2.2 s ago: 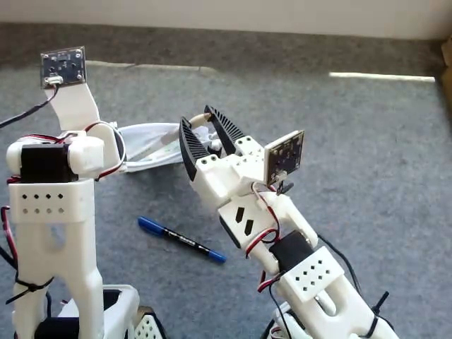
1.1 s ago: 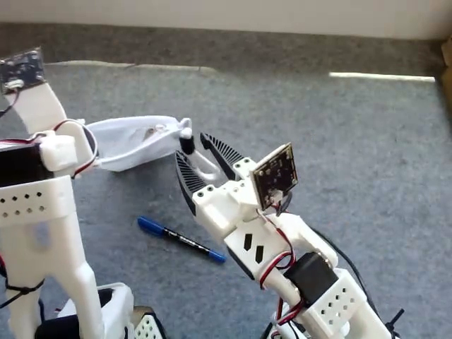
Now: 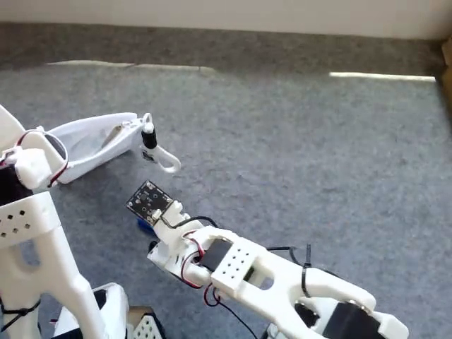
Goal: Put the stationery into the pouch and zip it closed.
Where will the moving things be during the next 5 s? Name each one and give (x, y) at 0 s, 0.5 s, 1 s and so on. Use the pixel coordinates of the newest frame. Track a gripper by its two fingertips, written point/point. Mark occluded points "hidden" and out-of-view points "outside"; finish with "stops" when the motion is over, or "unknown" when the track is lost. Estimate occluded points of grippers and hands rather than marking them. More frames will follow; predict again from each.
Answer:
white mesh zipper pouch: (90, 147) (90, 147) (91, 147) (91, 147) (91, 147) (92, 147) (92, 148) (93, 148) (106, 146) (120, 144) (130, 143)
blue marker: (182, 239) (182, 239) (182, 243) (184, 246) (188, 247) (192, 249) (194, 250) (194, 251) (186, 240) (178, 229) (172, 219)
beige pen: (105, 143) (105, 143) (106, 143) (106, 143) (106, 143) (106, 143) (107, 144) (107, 144) (116, 144) (124, 145) (131, 144)
green and white glue stick: (97, 142) (97, 142) (97, 142) (98, 143) (98, 143) (98, 143) (98, 143) (99, 143) (109, 142) (120, 141) (128, 139)
left gripper: (54, 155)/(59, 156) (55, 155)/(60, 156) (56, 155)/(60, 156) (56, 155)/(61, 156) (56, 155)/(61, 156) (56, 155)/(61, 157) (57, 155)/(62, 157) (57, 155)/(62, 157) (69, 153)/(74, 154) (82, 150)/(87, 152) (91, 149)/(96, 150)
right gripper: (151, 245)/(169, 222) (161, 250)/(177, 227) (166, 248)/(177, 233) (170, 246)/(178, 236) (171, 245)/(178, 237) (173, 245)/(179, 238) (175, 245)/(180, 239) (175, 246)/(180, 240) (169, 236)/(175, 229) (164, 226)/(171, 218) (160, 215)/(169, 207)

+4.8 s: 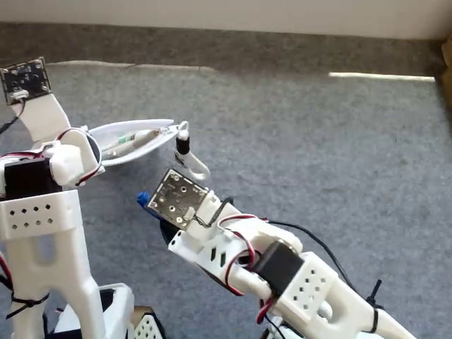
white mesh zipper pouch: (128, 143) (134, 143) (141, 145) (147, 148) (148, 149) stops
blue marker: (173, 222) (170, 213) (166, 196) (156, 172) (157, 151) (147, 138) (138, 150) (136, 156) (126, 156) (123, 155) (121, 156)
beige pen: (129, 145) (136, 144) (143, 144) (148, 145) (148, 146) (148, 147) stops
green and white glue stick: (126, 140) (132, 139) (139, 138) (143, 140) hidden hidden (124, 149) stops
left gripper: (89, 149)/(94, 150) (95, 148)/(100, 150) (102, 148)/(107, 150) (106, 149)/(111, 150) (106, 151)/(111, 152) stops
right gripper: (160, 220)/(168, 212) (159, 209)/(170, 200) (155, 190)/(170, 178) (147, 165)/(166, 152) (149, 145)/(170, 136) (142, 134)/(163, 126) (136, 147)/(157, 139) (137, 155)/(153, 140) (141, 162)/(164, 138) (158, 154)/(184, 136) (157, 164)/(182, 145)

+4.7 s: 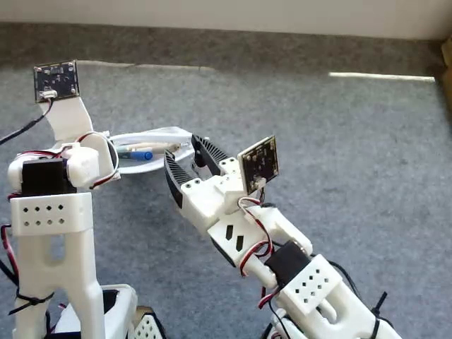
beige pen: (149, 148) (145, 151) (140, 155) (139, 156) (139, 157) (140, 157) stops
right gripper: (166, 150)/(192, 135) (151, 173)/(175, 152) (135, 197)/(157, 169) (136, 185)/(160, 157) (134, 180)/(158, 153) (133, 175)/(153, 155) (140, 168)/(151, 157) (143, 170)/(149, 164) (141, 171)/(151, 164) (139, 172)/(153, 162) (136, 174)/(156, 160)

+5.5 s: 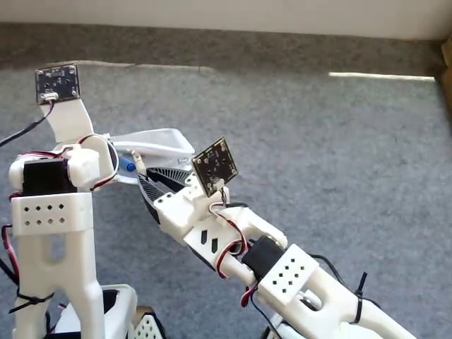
white mesh zipper pouch: (149, 155) (150, 153) (150, 153) (150, 153) (150, 153) (150, 153) (150, 153) (150, 153) (150, 153) (150, 151) (154, 145)
blue marker: (116, 158) hidden (118, 156) (118, 156) (118, 156) (118, 156) (118, 156) (118, 156) (118, 156) (119, 155) (136, 148)
beige pen: (139, 162) (129, 163) (137, 154) (137, 153) (137, 153) (137, 153) (137, 153) (137, 153) (137, 153) (138, 152) (150, 149)
left gripper: (108, 155)/(113, 157) (108, 155)/(113, 157) (108, 155)/(113, 157) (108, 155)/(113, 157) (108, 155)/(113, 157) (108, 155)/(113, 157) (108, 155)/(113, 157) (108, 155)/(113, 157) (108, 155)/(113, 157) (108, 155)/(113, 157) (114, 139)/(119, 141)
right gripper: (138, 174)/(146, 168) (137, 170)/(145, 165) (159, 161)/(179, 147) (192, 161)/(217, 147) (195, 178)/(224, 163) (191, 174)/(220, 157) (191, 171)/(219, 155) (191, 167)/(216, 153) (192, 163)/(212, 151) (191, 162)/(213, 153) (191, 194)/(209, 183)

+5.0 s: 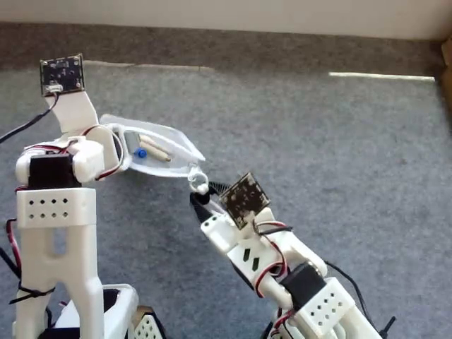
white mesh zipper pouch: (154, 145) (185, 141) (225, 153) (230, 157) (241, 143) (241, 143) (241, 143) (241, 143) (241, 143) (241, 139) (241, 136)
blue marker: (136, 148) hidden hidden hidden (234, 135) (234, 135) (234, 135) (234, 135) (234, 134) stops
beige pen: (150, 149) (180, 152) hidden (220, 141) (222, 134) (222, 134) (222, 134) (222, 134) (222, 134) (223, 132) (222, 130)
left gripper: (114, 139)/(119, 141) (184, 130)/(190, 132) (236, 152)/(242, 156) (189, 140)/(211, 160) (173, 165)/(198, 204) (192, 168)/(215, 210) (202, 167)/(223, 202) (213, 170)/(231, 198) (216, 170)/(230, 195) (218, 171)/(224, 188) (219, 168)/(221, 179)
right gripper: (191, 194)/(209, 183) (192, 213)/(208, 199) (193, 214)/(208, 199) (203, 205)/(218, 191) (232, 185)/(248, 174) (232, 185)/(248, 174) (232, 185)/(248, 174) (232, 185)/(248, 174) (233, 184)/(249, 173) (234, 183)/(250, 172) (244, 174)/(260, 164)

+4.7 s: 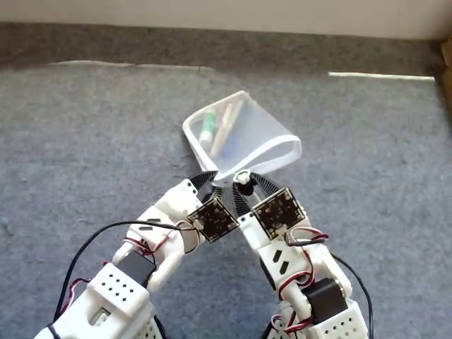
white mesh zipper pouch: (240, 138) (241, 136) (237, 136) (227, 138) (217, 138) (216, 137) (219, 136) (219, 137) (218, 140) (216, 150) (213, 170)
beige pen: (222, 131) (222, 129) (218, 129) (210, 133) hidden hidden hidden hidden hidden hidden hidden
green and white glue stick: (208, 129) (208, 130) (203, 131) (195, 135) hidden hidden hidden hidden hidden hidden hidden
left gripper: (218, 171)/(221, 182) (219, 166)/(221, 177) (212, 163)/(215, 173) (197, 160)/(202, 170) (175, 154)/(181, 161) (162, 149)/(172, 156) (155, 148)/(174, 155) (147, 150)/(176, 157) (145, 155)/(173, 162) (137, 163)/(163, 169) (121, 172)/(141, 178)
right gripper: (234, 183)/(250, 172) (251, 169)/(266, 158) (270, 155)/(288, 146) (287, 146)/(306, 139) (294, 143)/(313, 138) (295, 143)/(313, 138) (295, 143)/(313, 138) (284, 151)/(325, 140) (279, 163)/(320, 150) (283, 178)/(320, 166) (289, 189)/(316, 180)

